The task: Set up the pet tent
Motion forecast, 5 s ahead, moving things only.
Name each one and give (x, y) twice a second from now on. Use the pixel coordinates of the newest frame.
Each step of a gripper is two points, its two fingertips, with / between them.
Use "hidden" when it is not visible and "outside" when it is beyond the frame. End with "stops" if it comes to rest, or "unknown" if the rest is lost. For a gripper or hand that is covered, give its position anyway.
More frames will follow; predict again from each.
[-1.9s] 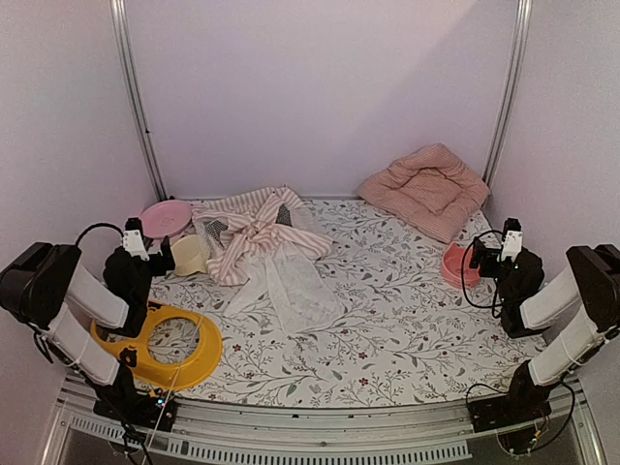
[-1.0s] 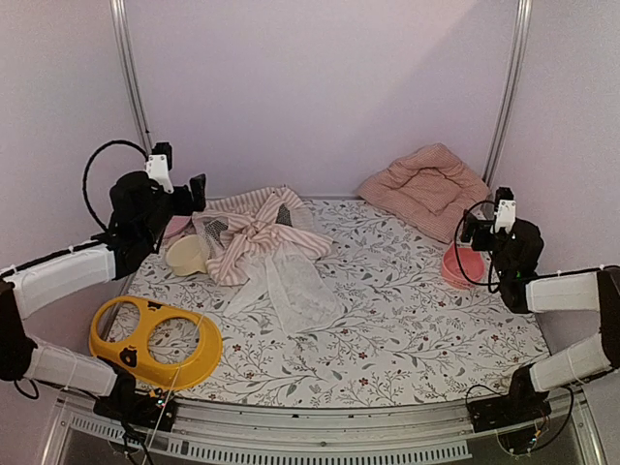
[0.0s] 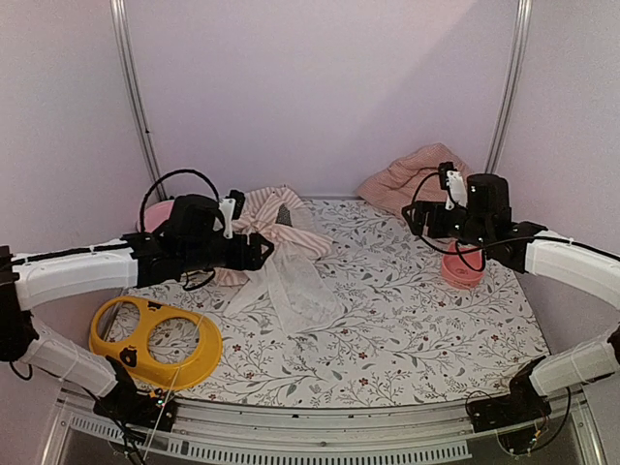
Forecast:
pink striped pet tent: (268, 250) (268, 250) (268, 250) (268, 251) (267, 251) (265, 252) (265, 252) (264, 251) (261, 250) (261, 244) (254, 235)
thin white tent pole: (197, 329) (197, 329) (196, 329) (196, 329) (196, 329) (196, 329) (196, 329) (194, 328) (192, 328) (194, 324) (188, 318)
robot's left gripper: (244, 245)/(272, 247) (306, 245)/(325, 243) (313, 253)/(330, 247) (324, 249)/(324, 249) (305, 237)/(305, 237) (291, 250)/(291, 250) (284, 260)/(284, 260) (281, 257)/(281, 257) (276, 252)/(276, 252) (271, 252)/(280, 251) (296, 260)/(310, 252)
robot's right gripper: (402, 211)/(434, 211) (404, 228)/(434, 225) (409, 233)/(439, 230) (411, 242)/(442, 237) (395, 267)/(425, 257) (401, 263)/(434, 253) (408, 311)/(441, 299) (406, 335)/(431, 323) (409, 334)/(426, 327) (395, 323)/(395, 323) (363, 320)/(364, 320)

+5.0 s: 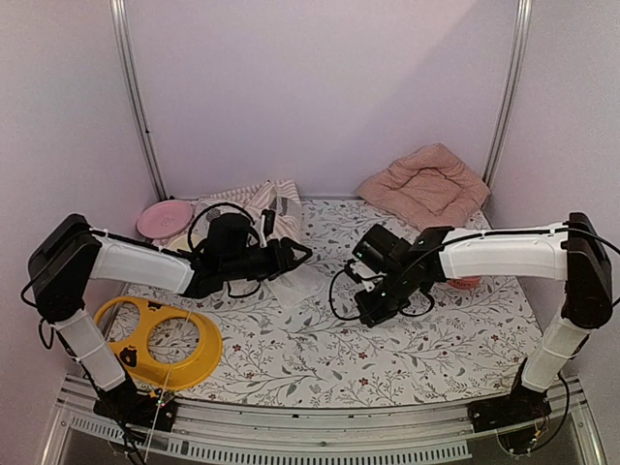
pink striped pet tent: (254, 235) (251, 232) (249, 226) (249, 225) stops
thin white tent pole: (188, 318) (185, 313) (183, 308) (182, 307) (181, 307) (180, 307) (179, 307) (179, 307) (176, 304) stops
robot's left gripper: (295, 260)/(310, 252) (316, 264)/(326, 254) (325, 257)/(325, 256) (317, 250)/(317, 250) (317, 246)/(317, 246) (316, 243)/(316, 243) (314, 240)/(315, 240) (313, 240)/(314, 239) (300, 233)/(308, 226) (244, 221)/(254, 216) (237, 239)/(251, 239)
robot's right gripper: (363, 320)/(364, 320) (348, 316)/(349, 316) (335, 322)/(363, 309) (358, 359)/(381, 349) (351, 370)/(364, 365) (354, 373)/(363, 370) (354, 373)/(361, 371) (354, 374)/(360, 372) (345, 359)/(345, 358) (325, 334)/(325, 334) (319, 326)/(319, 326)

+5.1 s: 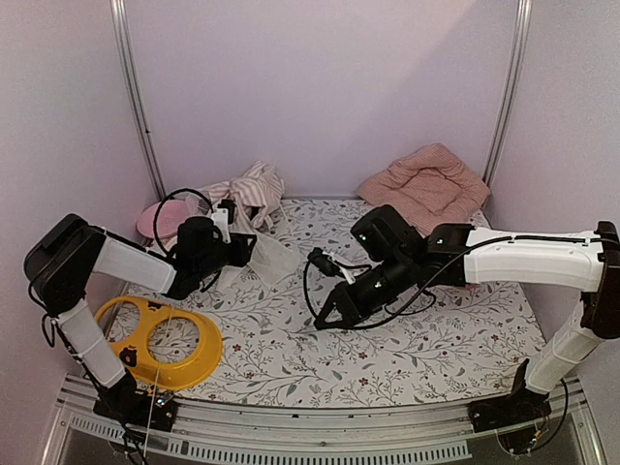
pink striped pet tent: (245, 222) (245, 222) (245, 222) (245, 222) (246, 223) (253, 226) (259, 230) (236, 213) (228, 210) (220, 207) (221, 206)
thin white tent pole: (173, 302) (172, 302) (172, 302) (172, 302) (171, 302) (163, 301) (155, 300) (141, 281) (137, 275) (133, 270) (132, 269)
robot's left gripper: (241, 236)/(254, 237) (247, 210)/(258, 214) (249, 213)/(260, 218) (252, 217)/(261, 222) (254, 225)/(255, 225) (294, 254)/(295, 254) (317, 307)/(318, 308) (298, 305)/(298, 305) (287, 302)/(287, 302) (285, 305)/(285, 305) (286, 308)/(286, 308)
robot's right gripper: (318, 324)/(318, 324) (318, 323)/(318, 323) (318, 317)/(318, 317) (318, 316)/(319, 316) (315, 311)/(316, 311) (354, 357)/(355, 357) (352, 385)/(353, 385) (295, 314)/(296, 314) (274, 267)/(274, 267) (272, 256)/(272, 256) (273, 249)/(273, 249)

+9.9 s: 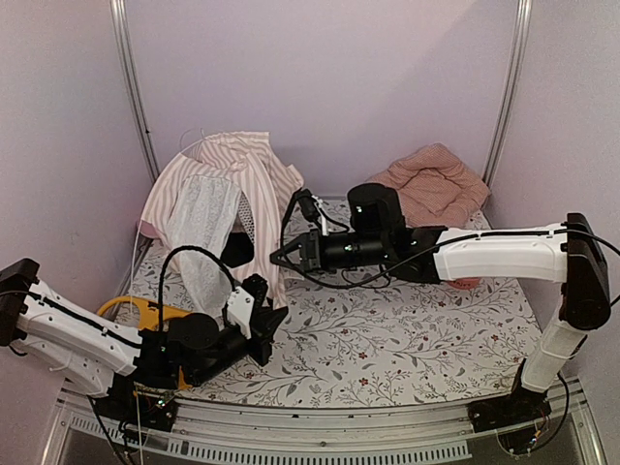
pink striped pet tent: (222, 208) (221, 207) (218, 206) (217, 205) (217, 201) (215, 195) stops
robot's left gripper: (288, 314)/(288, 314) (286, 310)/(286, 310) (280, 307)/(280, 307) (280, 306)/(281, 307) (279, 299)/(282, 302) (270, 297)/(276, 301) (260, 289)/(267, 293) (259, 271)/(268, 276) (265, 272)/(265, 272) (265, 275)/(265, 275) (256, 272)/(256, 272)
robot's right gripper: (274, 255)/(274, 255) (271, 254)/(271, 254) (270, 253)/(270, 253) (265, 258)/(265, 257) (262, 254)/(263, 254) (262, 249)/(263, 249) (259, 245)/(259, 245) (259, 245)/(259, 245) (259, 245)/(260, 245) (258, 245)/(259, 245) (255, 243)/(255, 243)

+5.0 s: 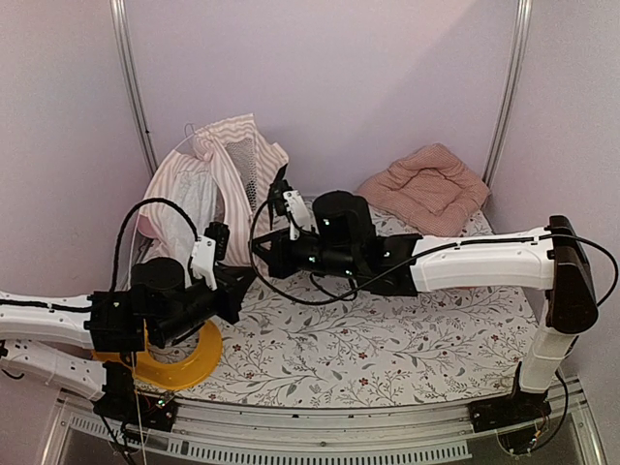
pink striped pet tent: (213, 193) (217, 188) (220, 191) (270, 205) (291, 205) (300, 203) (301, 202) (300, 201) (282, 180) (281, 160) (281, 152)
thin white tent pole: (131, 264) (133, 263) (134, 264) (157, 268) (190, 260) (206, 260) (209, 260) (222, 258) (252, 244) (286, 223) (306, 211)
robot's left gripper: (257, 272)/(257, 272) (247, 261)/(247, 261) (266, 265)/(266, 265) (264, 216)/(277, 219) (177, 213)/(196, 210) (190, 271)/(208, 274) (209, 304)/(211, 304) (236, 280)/(236, 280) (268, 255)/(268, 255) (298, 219)/(298, 219) (323, 204)/(323, 204)
robot's right gripper: (255, 243)/(256, 243) (252, 245)/(252, 245) (266, 249)/(267, 249) (337, 265)/(338, 265) (371, 253)/(371, 253) (386, 242)/(387, 242) (390, 240)/(390, 240) (381, 239)/(399, 235) (360, 214)/(387, 210) (315, 355)/(328, 341) (317, 378)/(327, 370)

